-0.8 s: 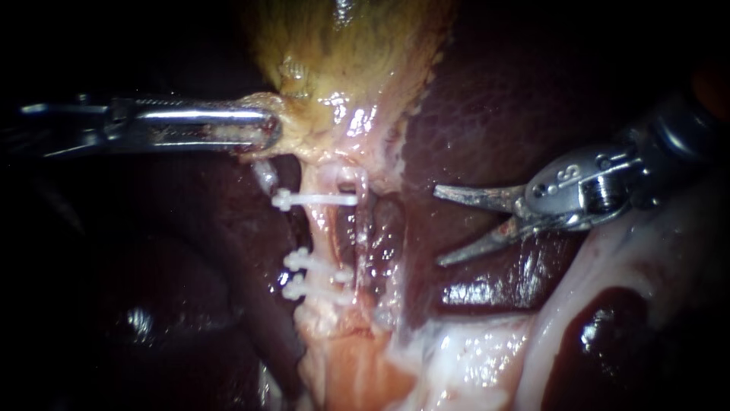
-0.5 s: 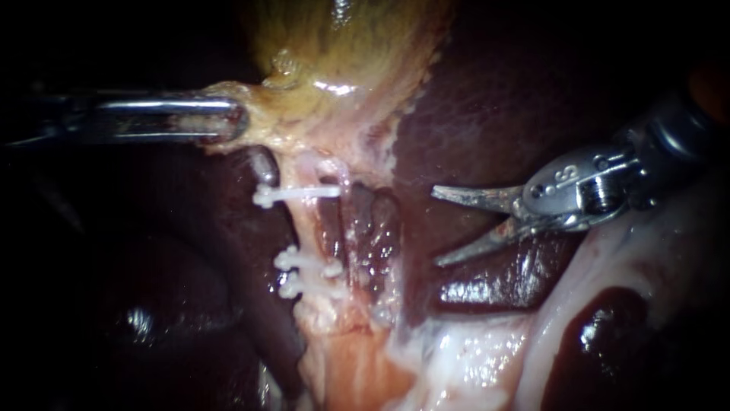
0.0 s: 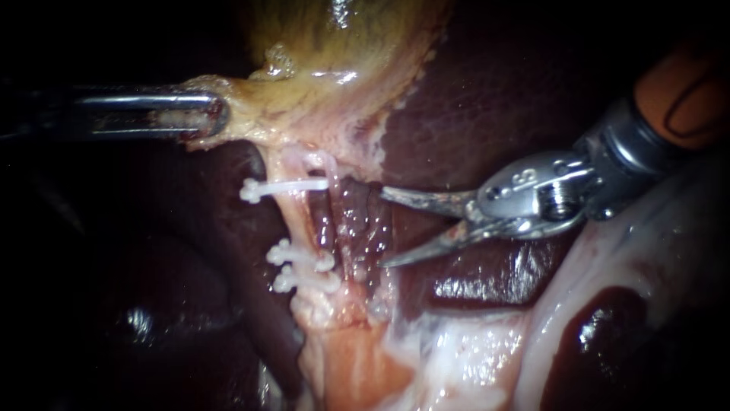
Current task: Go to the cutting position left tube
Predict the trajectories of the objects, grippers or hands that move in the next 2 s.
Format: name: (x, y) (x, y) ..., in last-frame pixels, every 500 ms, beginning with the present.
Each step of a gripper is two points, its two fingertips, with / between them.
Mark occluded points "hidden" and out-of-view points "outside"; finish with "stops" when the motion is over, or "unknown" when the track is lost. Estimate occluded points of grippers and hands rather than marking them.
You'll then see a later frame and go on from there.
right gripper: (381, 192)/(384, 265) (319, 209)/(315, 276) (309, 203)/(291, 261) (261, 205)/(252, 261) (222, 207)/(220, 261)

